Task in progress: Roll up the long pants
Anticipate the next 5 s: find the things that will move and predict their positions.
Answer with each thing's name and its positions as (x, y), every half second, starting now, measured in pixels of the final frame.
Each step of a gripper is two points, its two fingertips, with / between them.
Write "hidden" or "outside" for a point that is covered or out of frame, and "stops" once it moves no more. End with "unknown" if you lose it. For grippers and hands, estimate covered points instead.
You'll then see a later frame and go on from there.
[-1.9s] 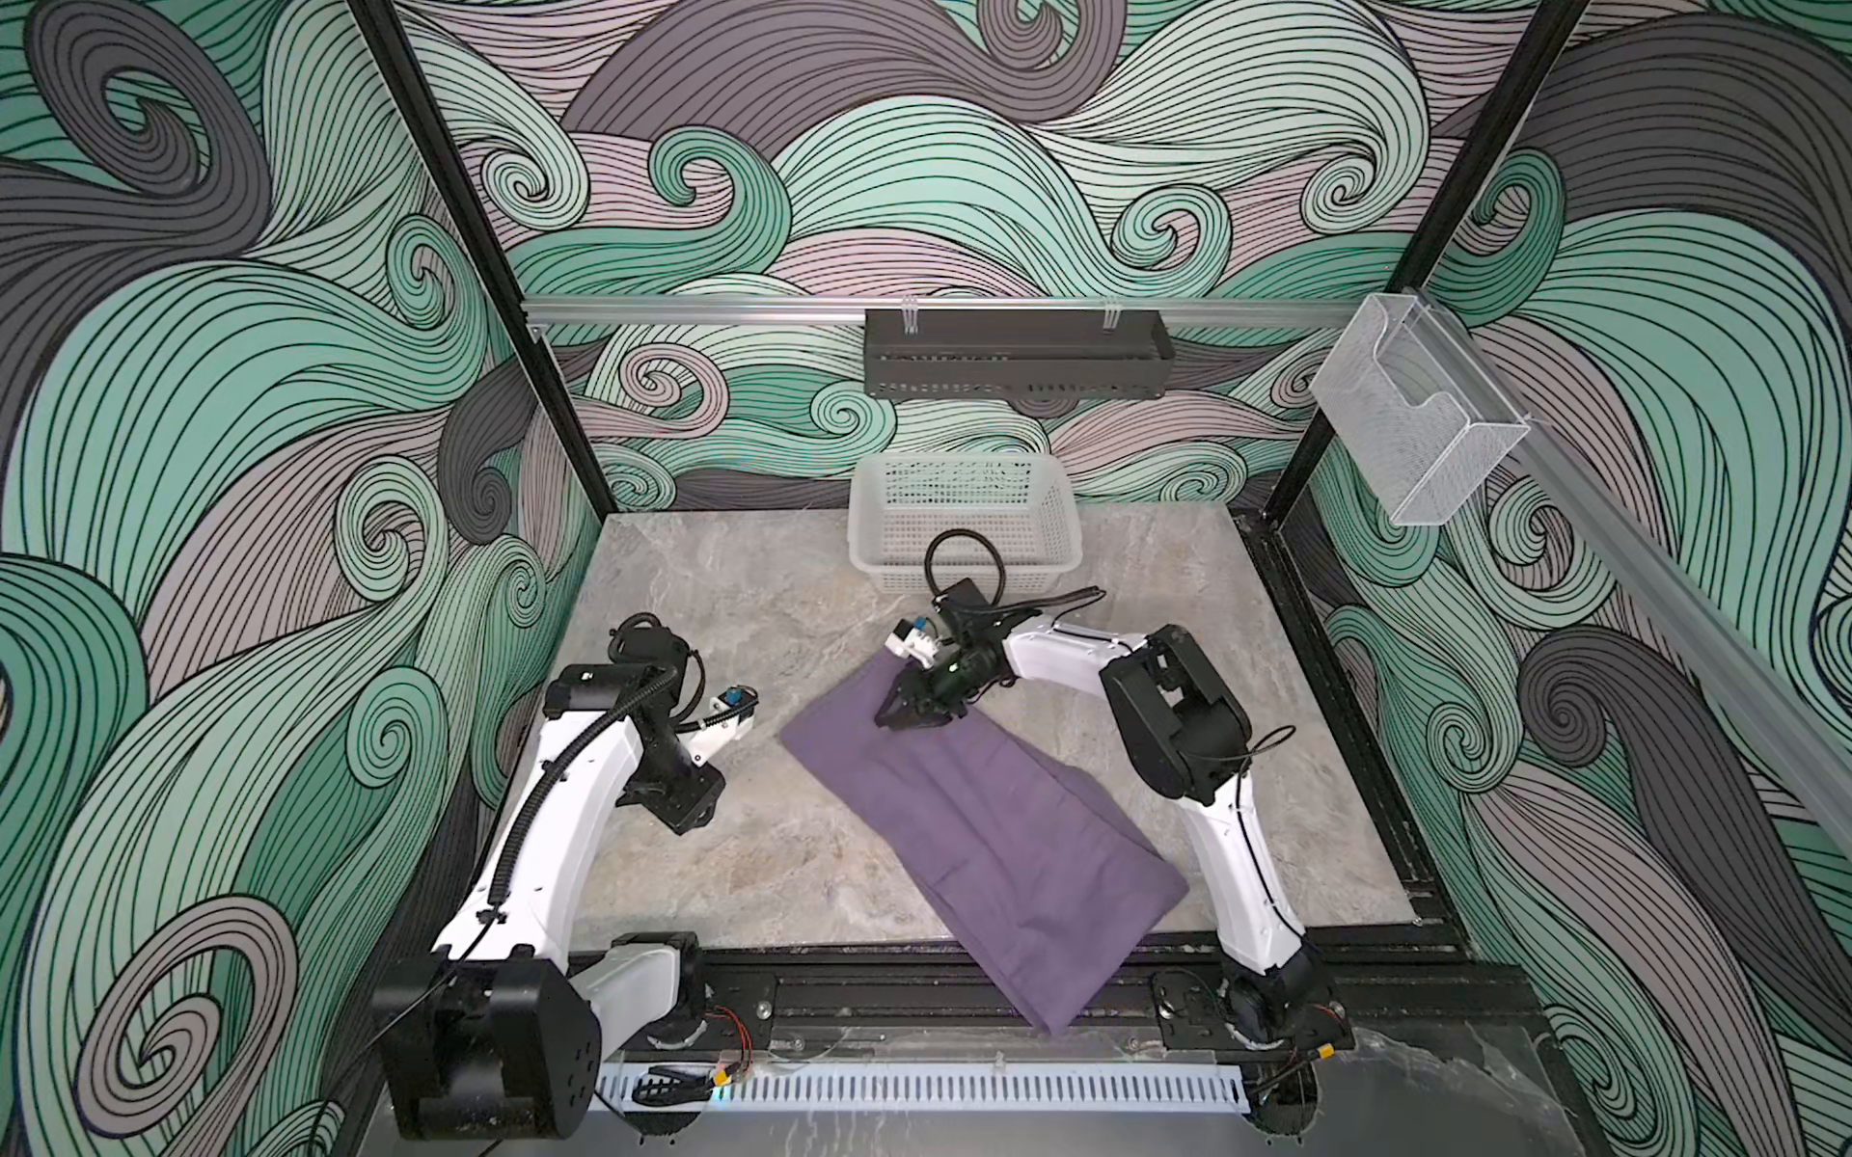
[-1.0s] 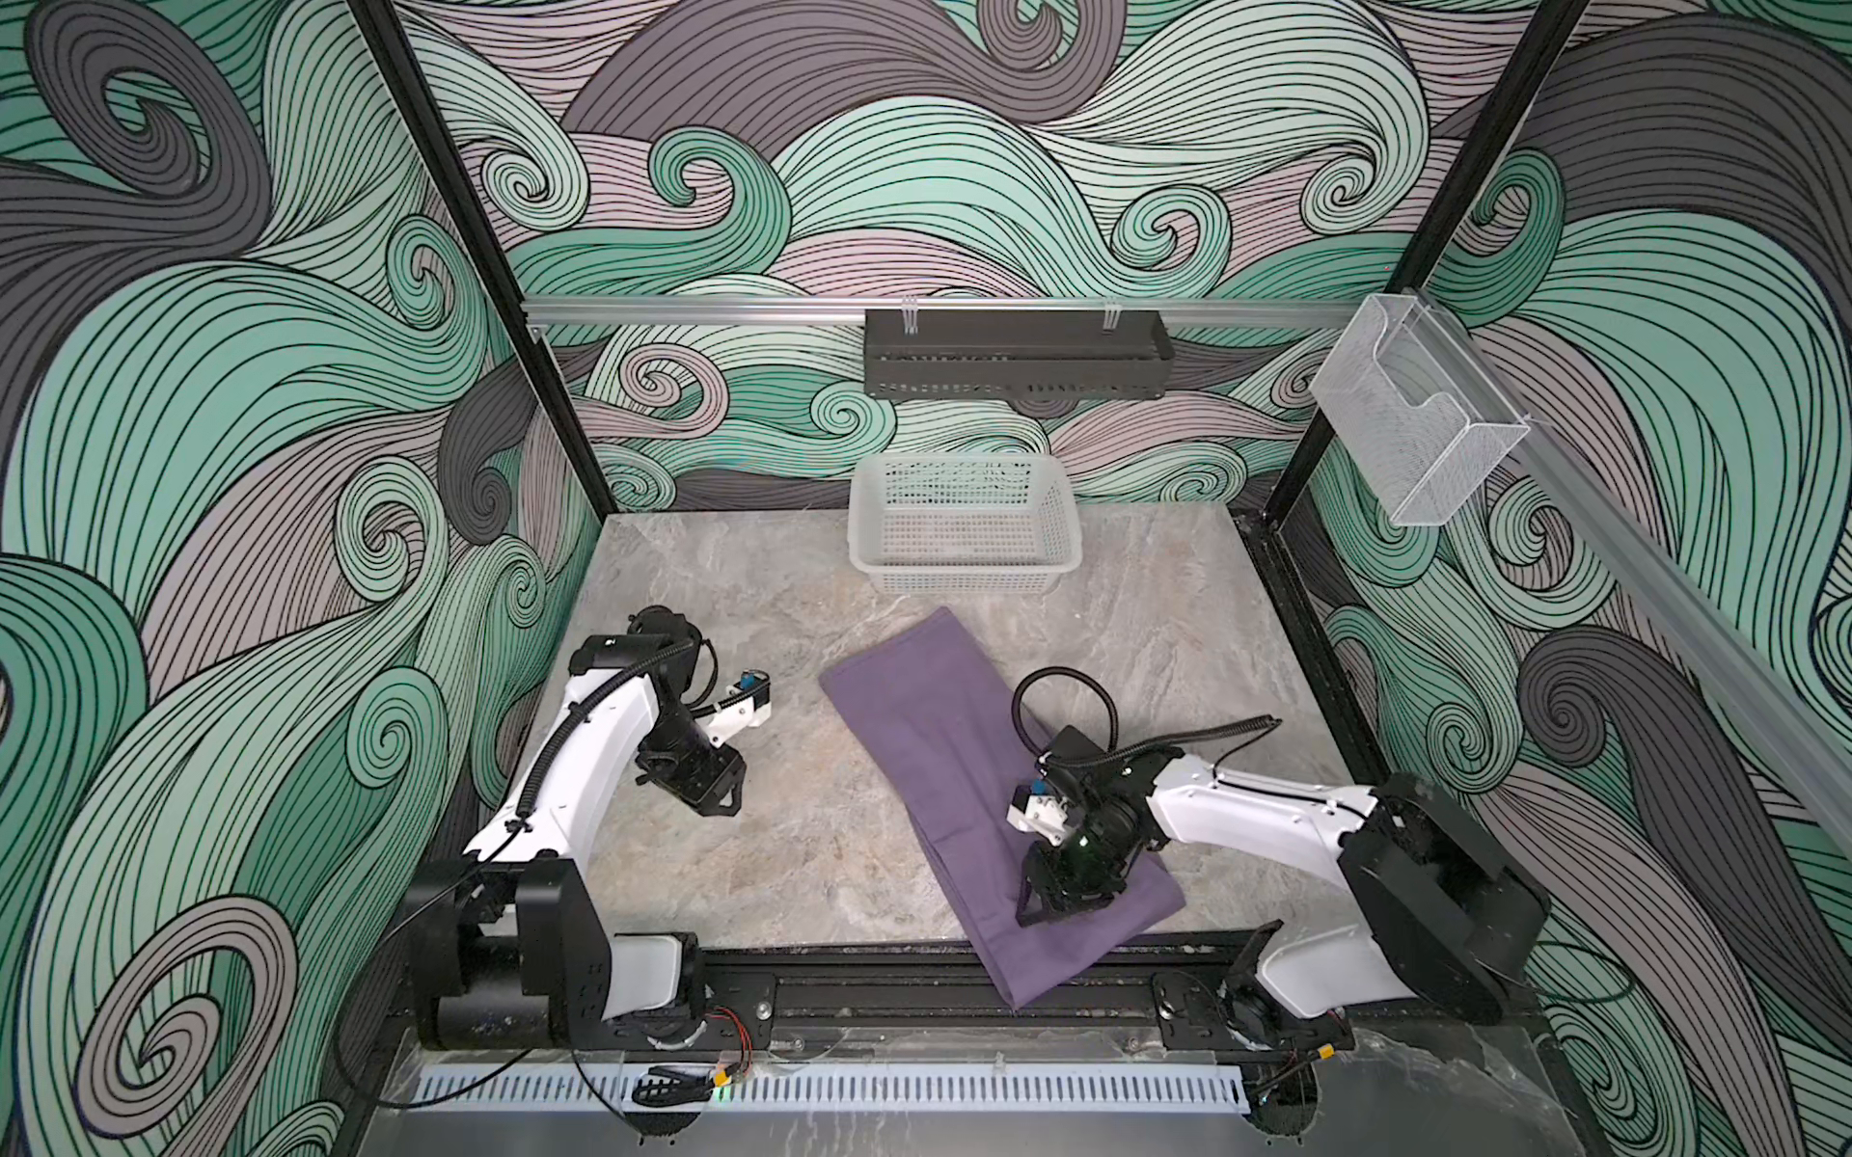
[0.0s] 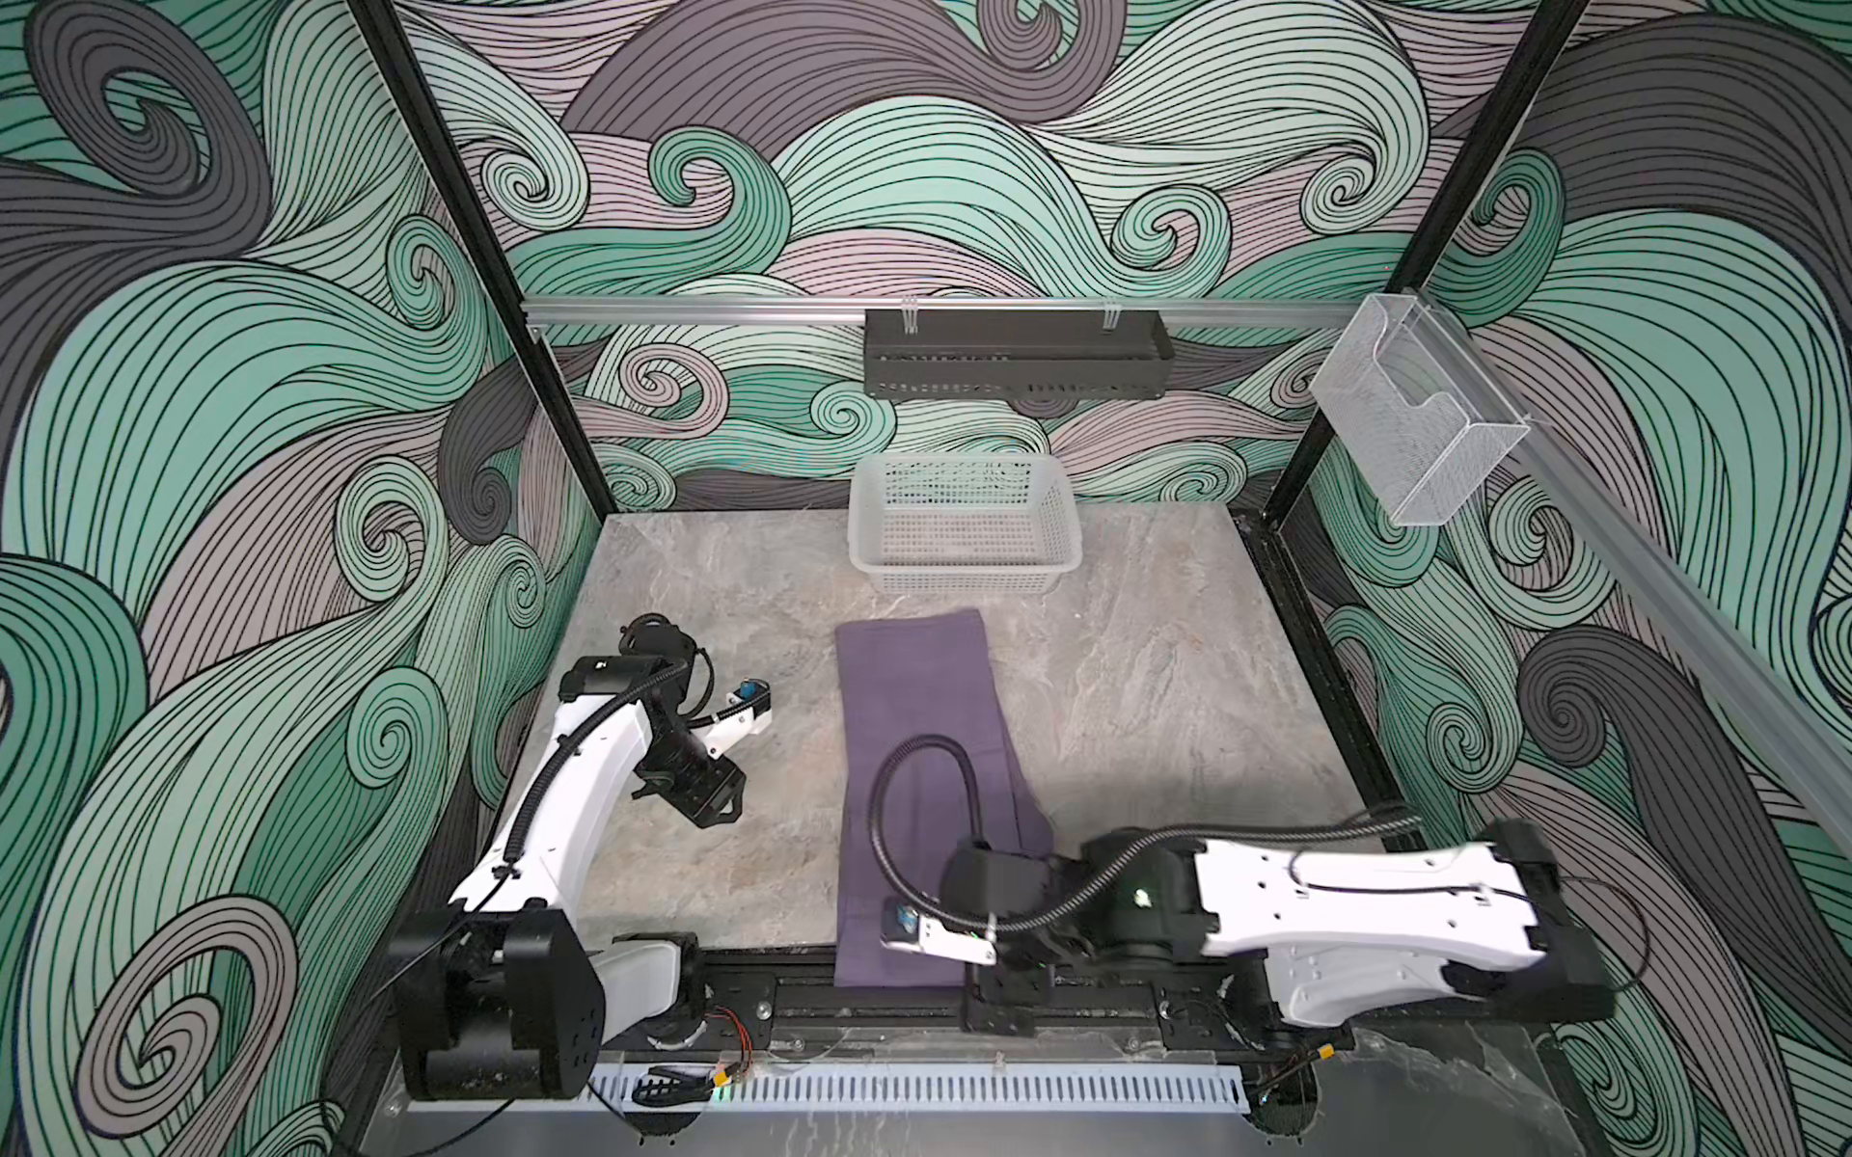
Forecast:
robot's left gripper: (707, 791)/(736, 812) (728, 789)/(760, 811) (733, 790)/(766, 813) (733, 787)/(772, 815) (754, 811)/(784, 849) (770, 816)/(793, 857) (774, 820)/(795, 857) (774, 819)/(795, 856) (777, 821)/(797, 860) (812, 845)/(819, 909) (844, 856)/(847, 908)
robot's right gripper: (956, 998)/(957, 890) (1005, 1009)/(983, 918) (977, 972)/(961, 927) (972, 939)/(972, 936) (949, 943)/(948, 940) (957, 942)/(957, 938) (942, 985)/(941, 980) (955, 934)/(953, 926) (964, 903)/(958, 857) (945, 863)/(942, 808) (949, 860)/(945, 806)

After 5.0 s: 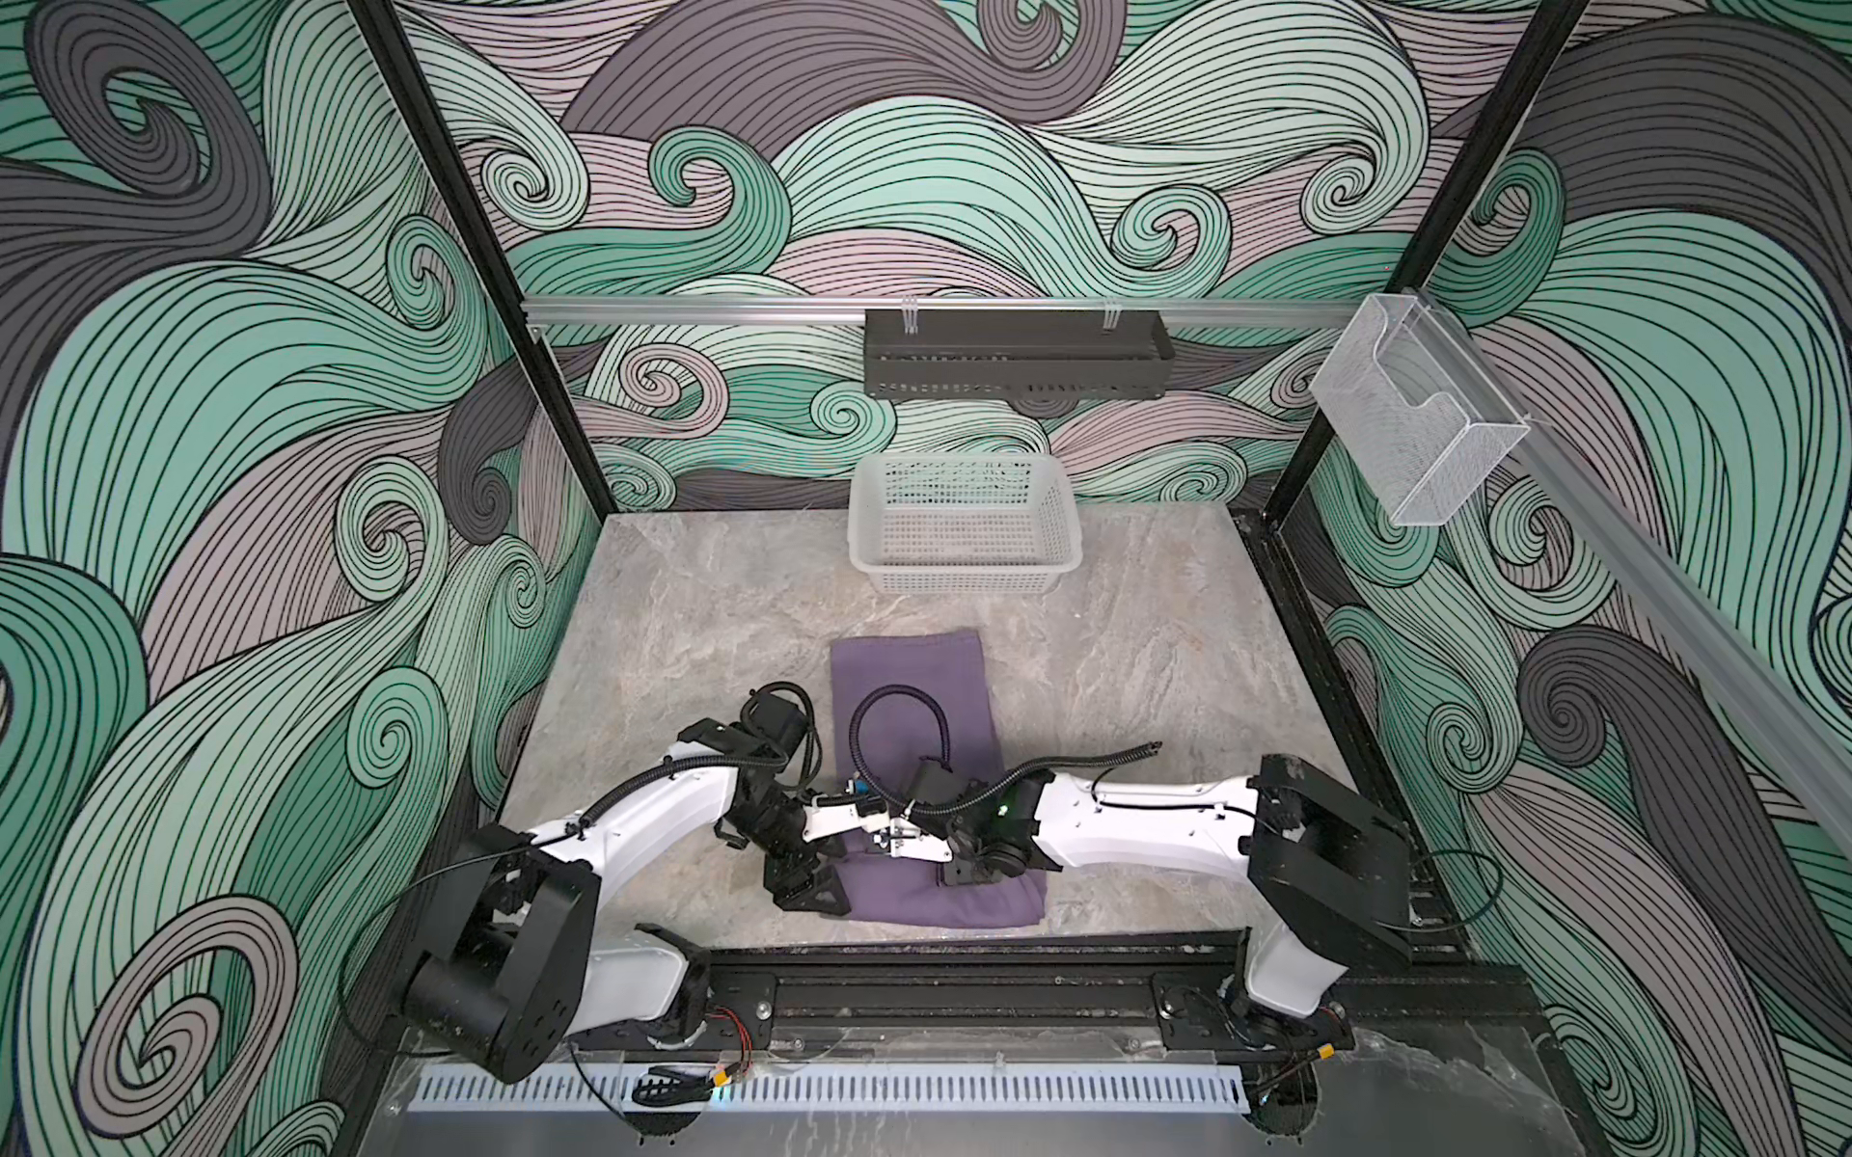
purple long pants: (926, 784) (929, 775) (926, 775) (925, 779) (924, 783) (922, 791) (915, 805) stops
robot's left gripper: (844, 856)/(847, 908) (857, 873)/(858, 878) (842, 880)/(842, 884) (840, 867)/(842, 871) (840, 870)/(842, 874) (814, 826)/(836, 887) (782, 781)/(808, 856) (792, 801)/(814, 877) (834, 830)/(843, 899) (838, 866)/(839, 870) (835, 878)/(835, 884)
robot's right gripper: (949, 860)/(945, 806) (959, 842)/(956, 786) (958, 869)/(958, 797) (994, 939)/(977, 870) (957, 895)/(953, 867) (958, 923)/(956, 916) (935, 933)/(934, 926) (911, 910)/(911, 905) (915, 919)/(914, 914) (918, 922)/(916, 917) (957, 894)/(959, 827)

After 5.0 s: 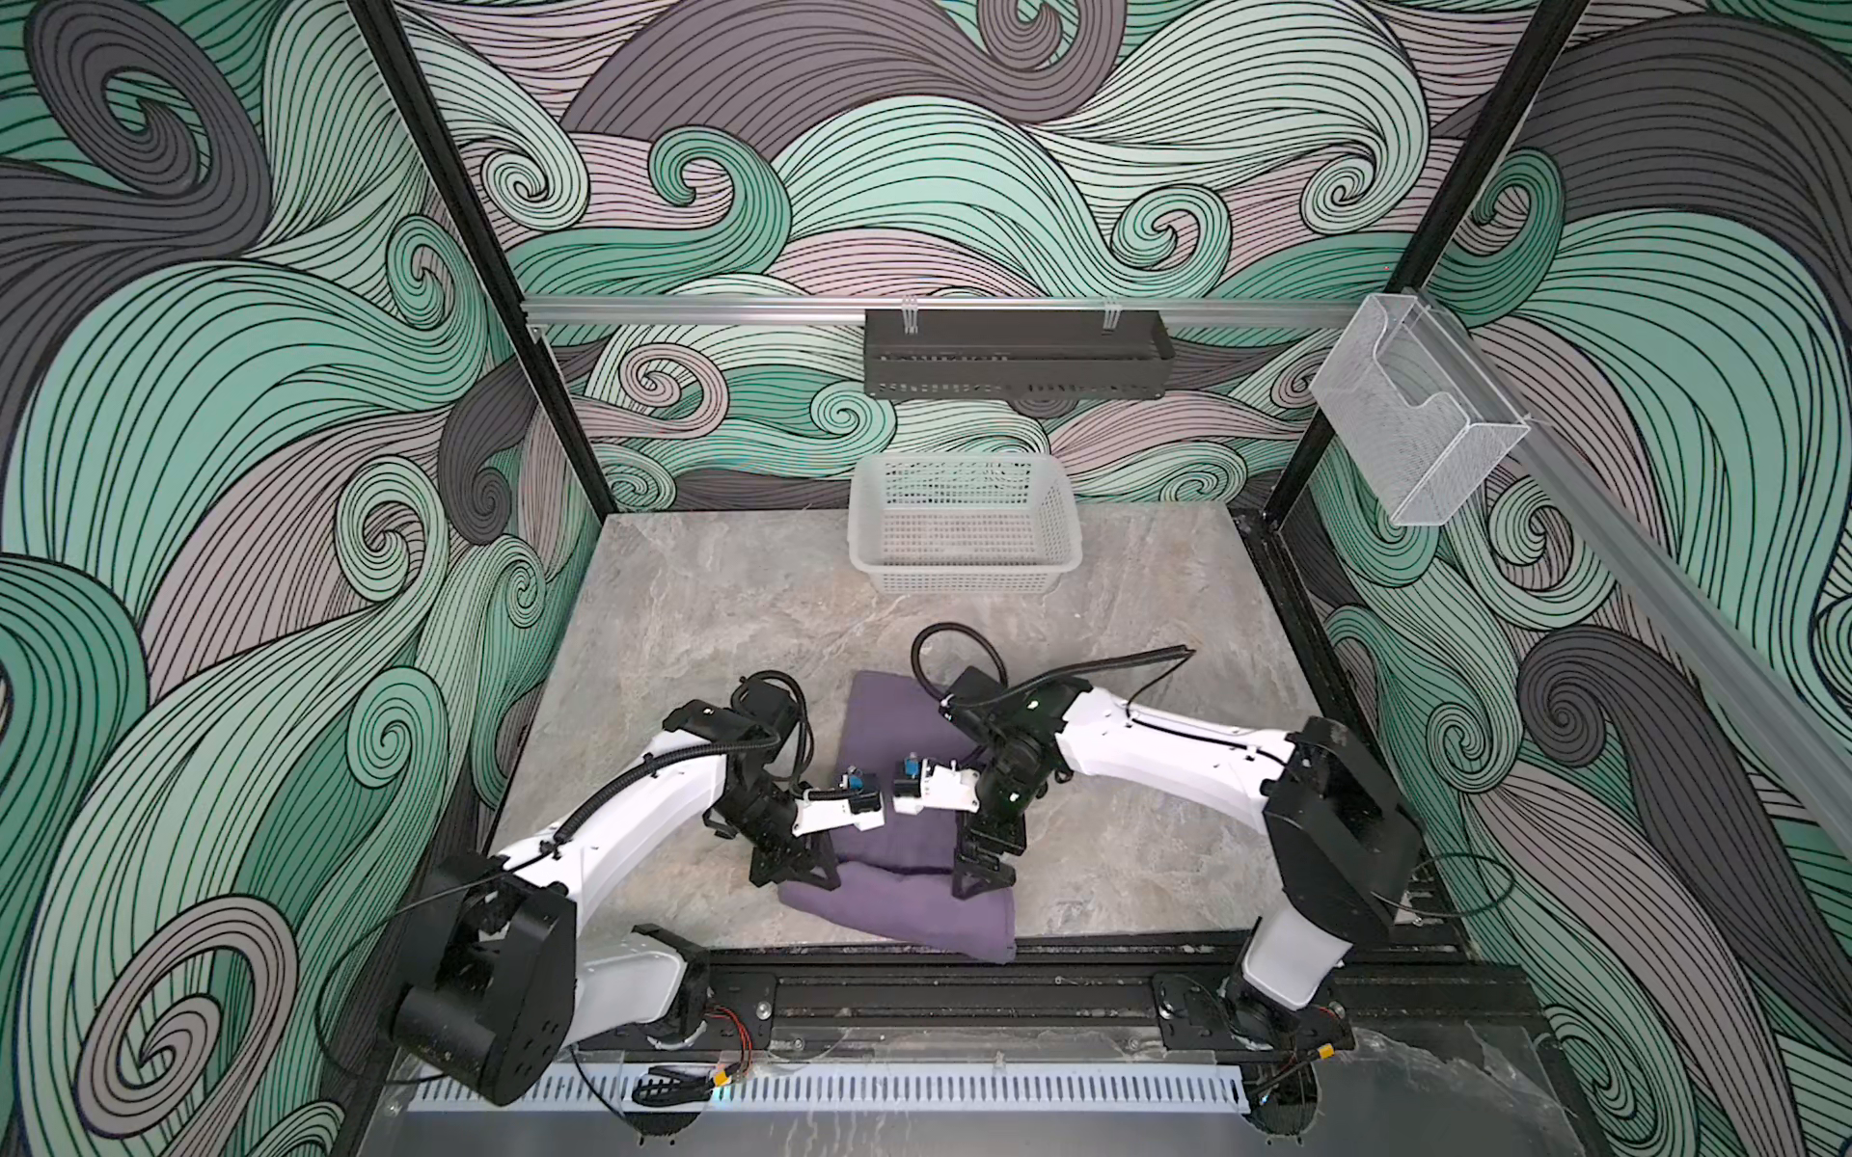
purple long pants: (912, 819) (906, 830) (909, 804) (907, 804) (894, 799) stops
robot's left gripper: (835, 877)/(835, 884) (831, 881)/(832, 885) (836, 853)/(839, 856) (835, 855)/(837, 858) (832, 859)/(836, 863) (793, 794)/(825, 828) (785, 794)/(808, 843) (822, 785)/(835, 831) (840, 827)/(839, 883) (848, 852)/(848, 857) (849, 850)/(851, 854)
robot's right gripper: (957, 895)/(959, 827) (953, 891)/(953, 787) (932, 1004)/(921, 902) (932, 963)/(929, 879) (930, 915)/(930, 905) (942, 918)/(942, 906) (930, 887)/(930, 878) (925, 880)/(925, 872) (927, 857)/(926, 852) (936, 855)/(937, 850) (964, 861)/(966, 771)

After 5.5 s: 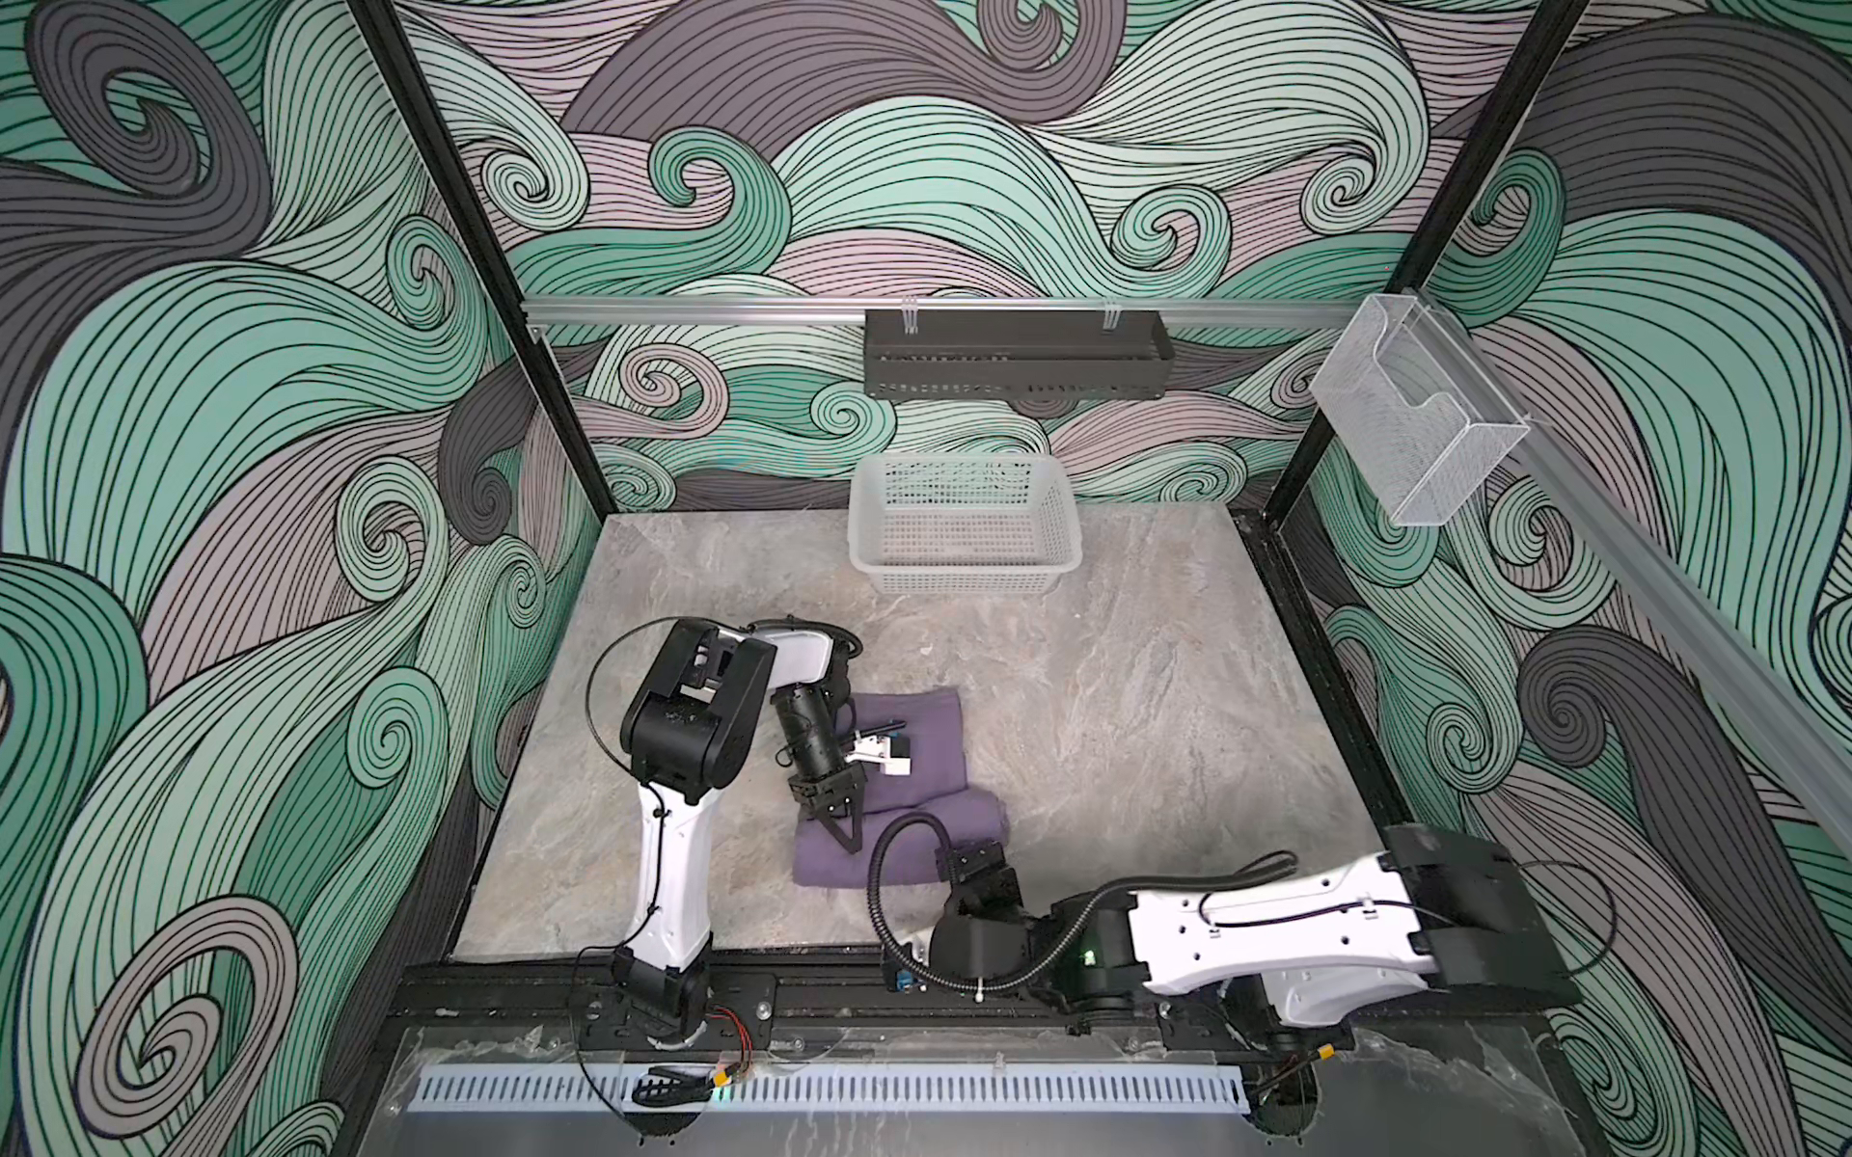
purple long pants: (894, 793) (894, 793) (891, 799) (871, 834) (838, 871) (811, 874) (811, 855) (821, 810) (860, 818) stops
robot's left gripper: (849, 848)/(853, 849) (849, 848)/(853, 849) (850, 848)/(853, 849) (804, 806)/(831, 829) (765, 825)/(793, 852) (753, 806)/(780, 831) (681, 749)/(712, 777) (702, 793)/(729, 834) (766, 763)/(780, 820) (799, 809)/(798, 869) (805, 857)/(805, 861)
robot's right gripper: (959, 934)/(940, 853) (931, 878)/(927, 809) (935, 850)/(934, 833) (940, 894)/(937, 879) (921, 921)/(918, 907) (883, 929)/(880, 917) (855, 929)/(855, 923) (857, 862)/(860, 863) (906, 868)/(909, 869) (911, 861)/(915, 862) (914, 853)/(917, 853)

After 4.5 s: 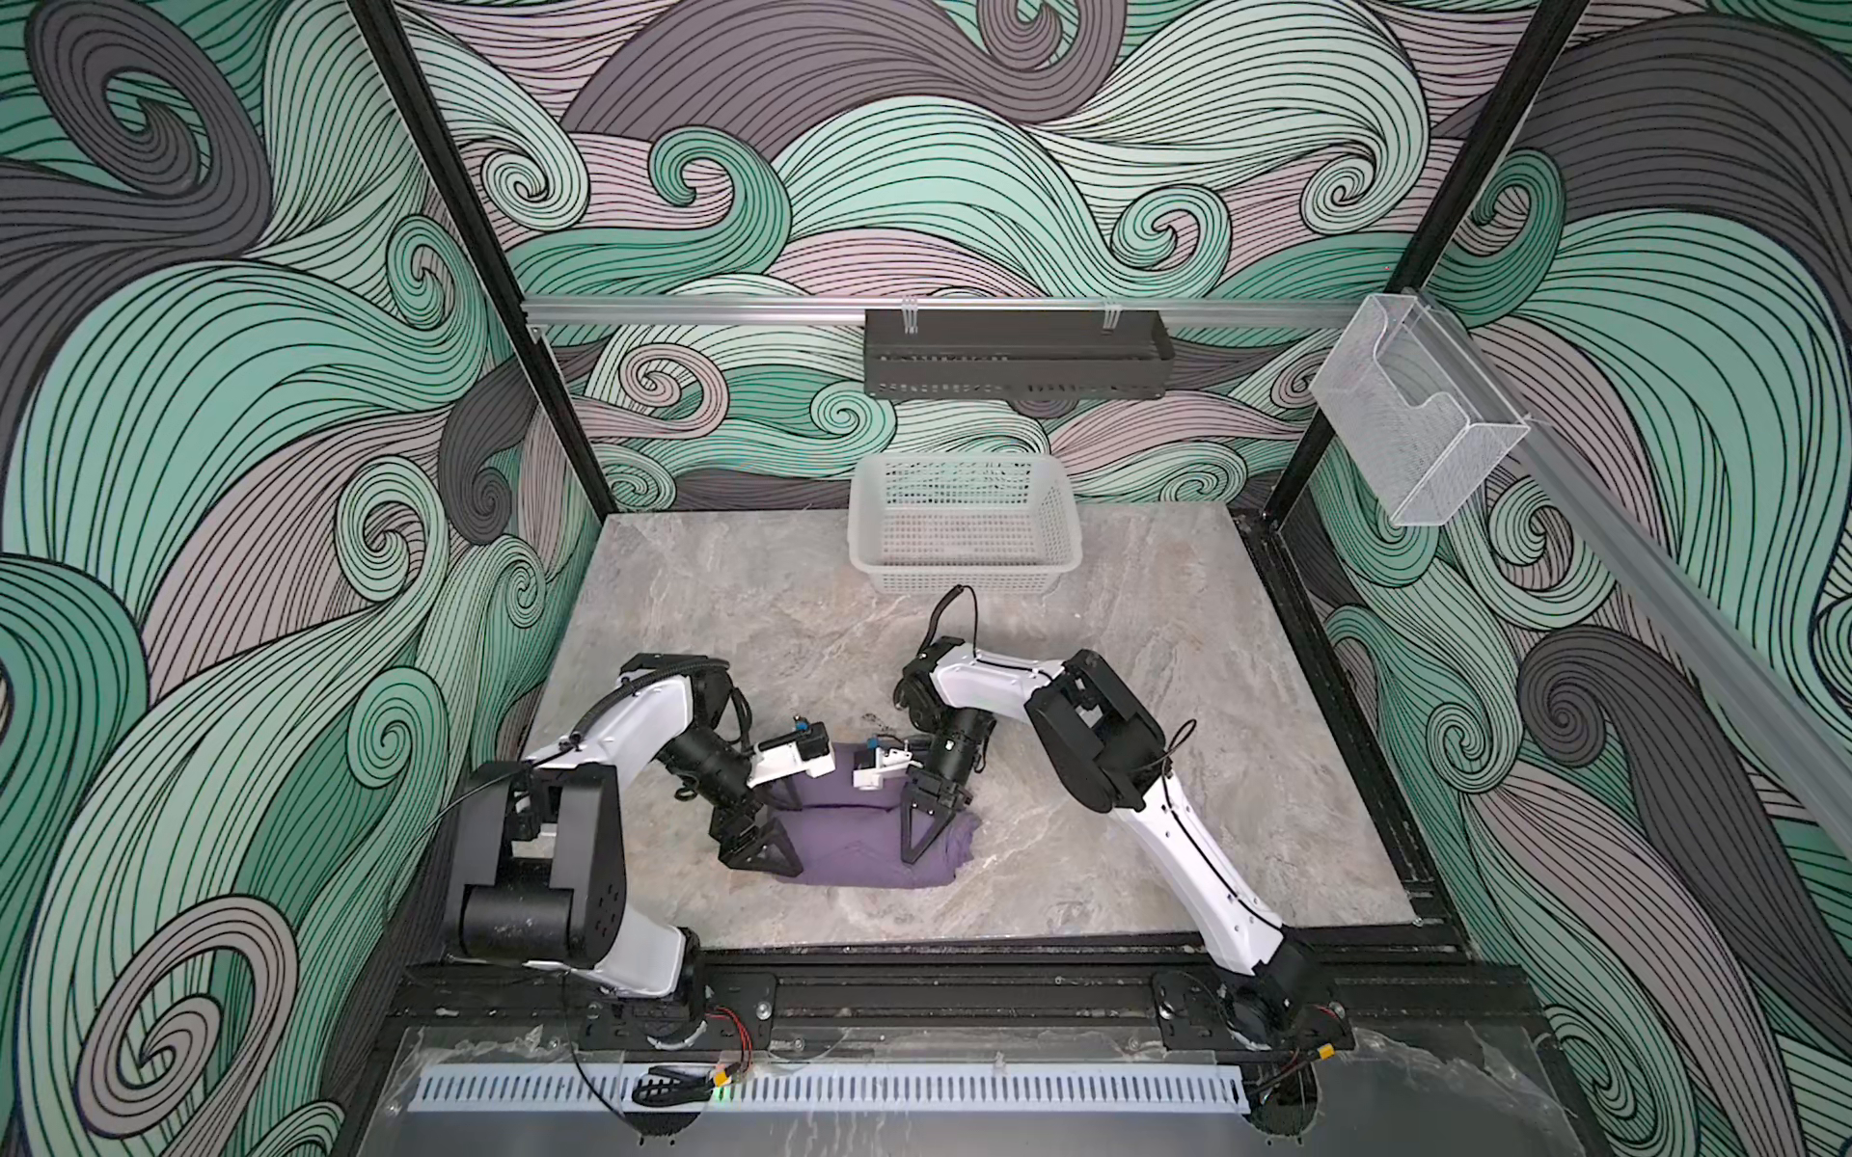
purple long pants: (868, 819) (868, 824) (859, 842) (849, 844) (816, 840) (782, 856) (792, 885) (817, 839) (877, 801) stops
robot's left gripper: (799, 813)/(798, 872) (805, 858)/(805, 862) (791, 883)/(792, 888) (789, 883)/(791, 887) (782, 885)/(784, 889) (725, 757)/(750, 783) (670, 778)/(700, 798) (684, 787)/(708, 822) (721, 786)/(736, 823) (786, 765)/(797, 805) (819, 805)/(820, 817)
robot's right gripper: (911, 860)/(914, 861) (913, 852)/(918, 853) (984, 854)/(1001, 793) (929, 916)/(911, 832) (894, 861)/(887, 817) (871, 884)/(865, 863) (853, 940)/(853, 926) (861, 881)/(865, 880) (919, 845)/(926, 842) stops

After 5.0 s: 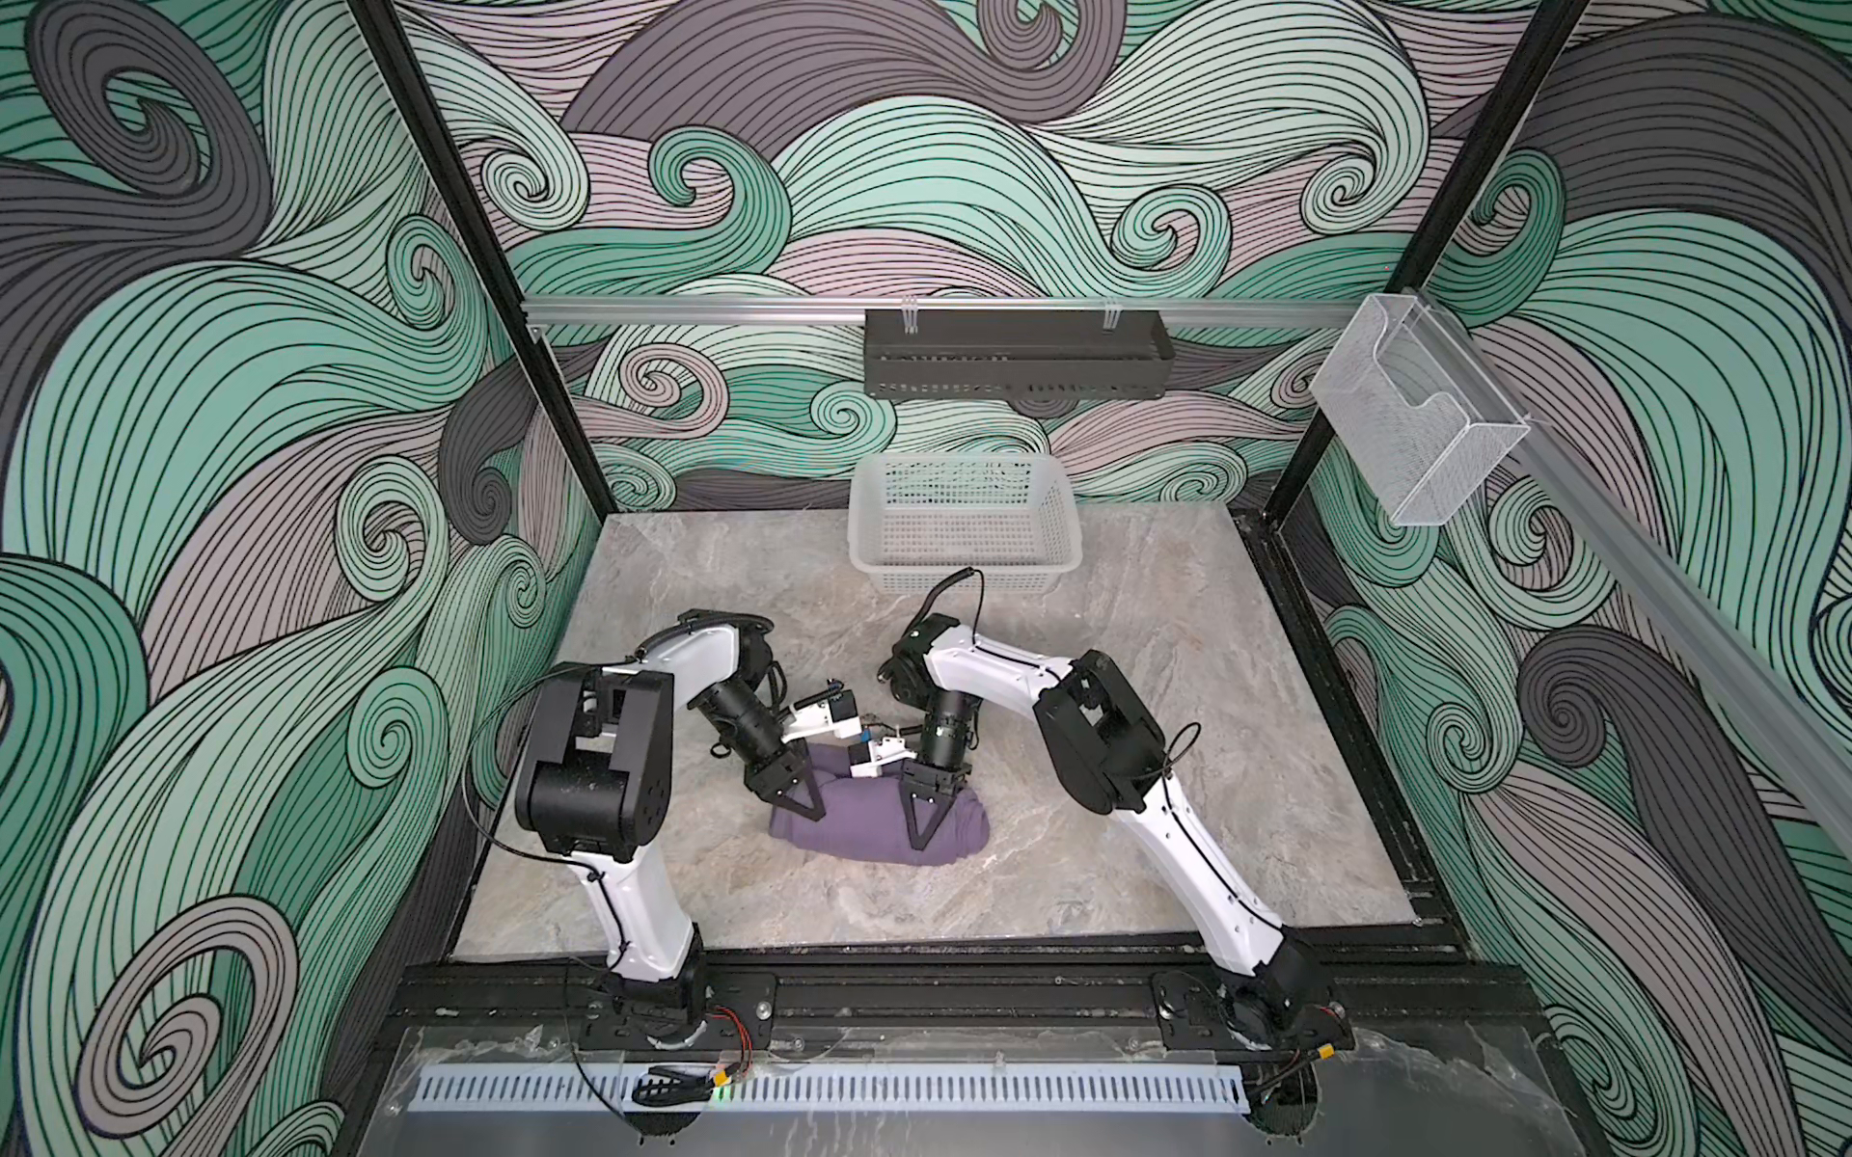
purple long pants: (877, 804) (903, 804) (903, 804) (900, 802) (895, 787) (899, 777) (895, 785) (869, 782) (879, 788) (905, 724) (929, 577)
robot's left gripper: (819, 805)/(820, 817) (835, 820)/(837, 824) (832, 818)/(836, 820) (833, 812)/(837, 811) (828, 804)/(832, 803) (839, 800)/(842, 799) (833, 806)/(836, 805) (822, 809)/(825, 808) (761, 779)/(774, 788) (687, 793)/(707, 798) (665, 785)/(687, 784)
robot's right gripper: (921, 846)/(927, 842) (970, 827)/(1002, 781) (977, 864)/(982, 775) (908, 892)/(892, 818) (862, 815)/(852, 766) (922, 795)/(903, 738) (935, 809)/(911, 744) (909, 801)/(895, 765) (912, 809)/(905, 783) (933, 819)/(930, 794) (947, 606)/(945, 575)

